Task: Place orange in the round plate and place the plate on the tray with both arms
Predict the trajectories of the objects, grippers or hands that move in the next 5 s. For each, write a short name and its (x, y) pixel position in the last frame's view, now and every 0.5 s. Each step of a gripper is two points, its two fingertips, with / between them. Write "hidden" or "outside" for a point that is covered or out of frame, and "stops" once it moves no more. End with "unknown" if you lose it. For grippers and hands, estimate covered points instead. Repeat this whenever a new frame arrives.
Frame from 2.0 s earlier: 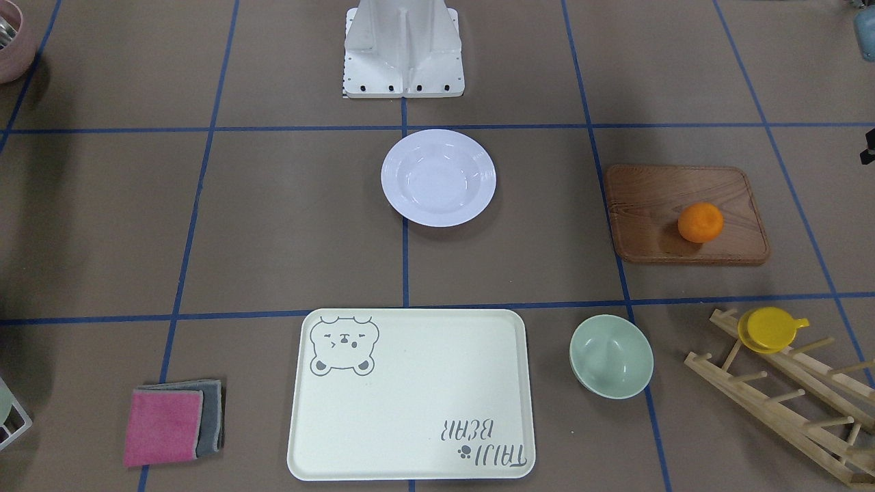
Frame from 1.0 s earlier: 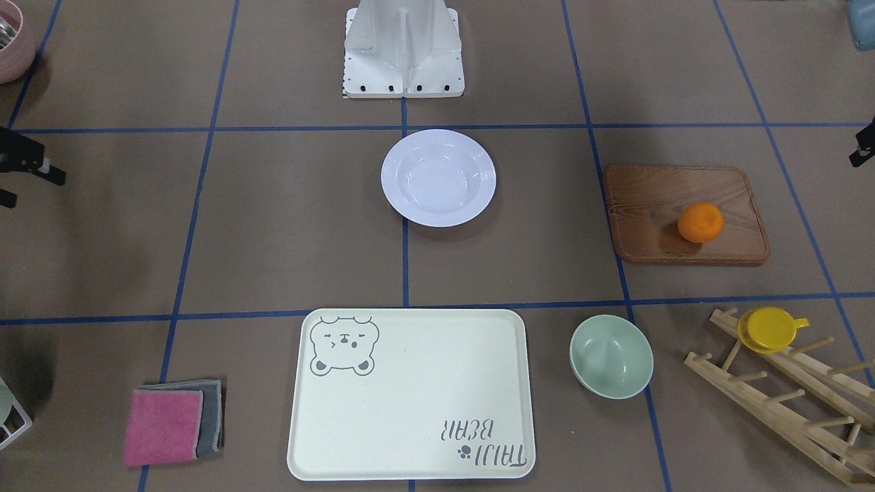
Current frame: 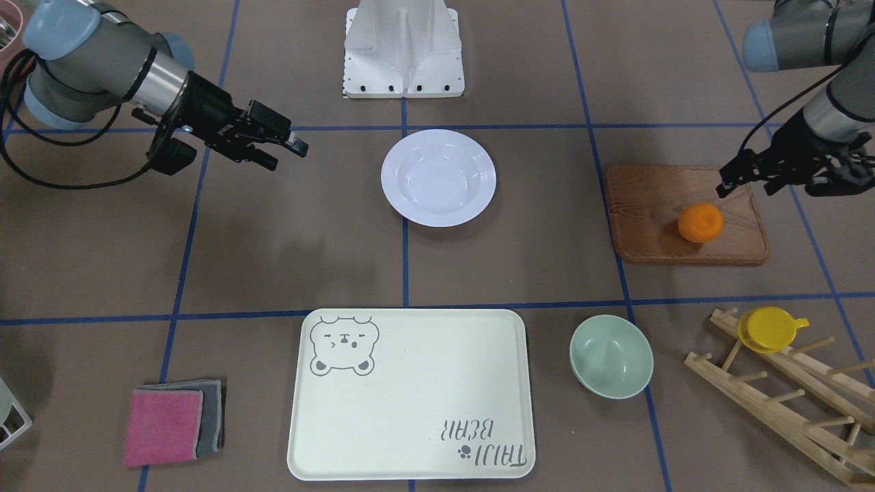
orange: (700, 223) (700, 223) (700, 223) (700, 223) (696, 223) (648, 230) (591, 229) (513, 202) (466, 183) (460, 181) (457, 185)
robot's left gripper: (768, 192)/(722, 193) (733, 207)/(689, 210) (728, 219)/(685, 222) (726, 228)/(683, 231) (716, 228)/(679, 230) (693, 231)/(658, 234) (601, 233)/(565, 238) (512, 205)/(477, 209) (486, 186)/(451, 188) (484, 180)/(446, 182) (492, 172)/(450, 174)
robot's right gripper: (305, 152)/(277, 166) (336, 148)/(307, 162) (346, 145)/(318, 159) (351, 144)/(322, 158) (352, 144)/(324, 158) (364, 144)/(337, 161) (375, 157)/(353, 175) (376, 162)/(354, 178) (385, 161)/(363, 175) (394, 157)/(371, 171) (407, 159)/(383, 173)

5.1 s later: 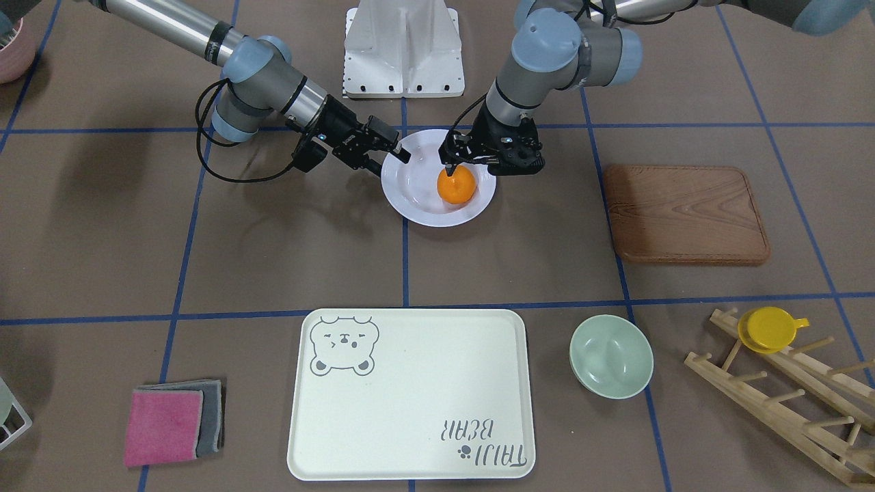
orange: (457, 186) (461, 178) (473, 183) (485, 188) (489, 208) (472, 278) (454, 348) (442, 393) (439, 391) stops
white round plate: (439, 178) (445, 178) (454, 176) (462, 180) (465, 199) (450, 266) (435, 332) (424, 376) (421, 376) stops
robot's left gripper: (494, 171)/(452, 173) (524, 171)/(481, 171) (555, 168)/(509, 167) (618, 168)/(570, 163) (694, 181)/(642, 174) (745, 206)/(690, 196) (750, 209)/(695, 199) (751, 209)/(696, 199) (753, 209)/(698, 199) (757, 210)/(701, 200) (820, 201)/(763, 189)
robot's right gripper: (407, 159)/(384, 173) (413, 157)/(396, 168) (415, 159)/(409, 163) (418, 161)/(417, 162) (424, 181)/(424, 181) (412, 277)/(412, 277) (400, 328)/(399, 327) (395, 328)/(394, 328) (396, 323)/(368, 318) (340, 273)/(290, 274) (189, 286)/(121, 293)

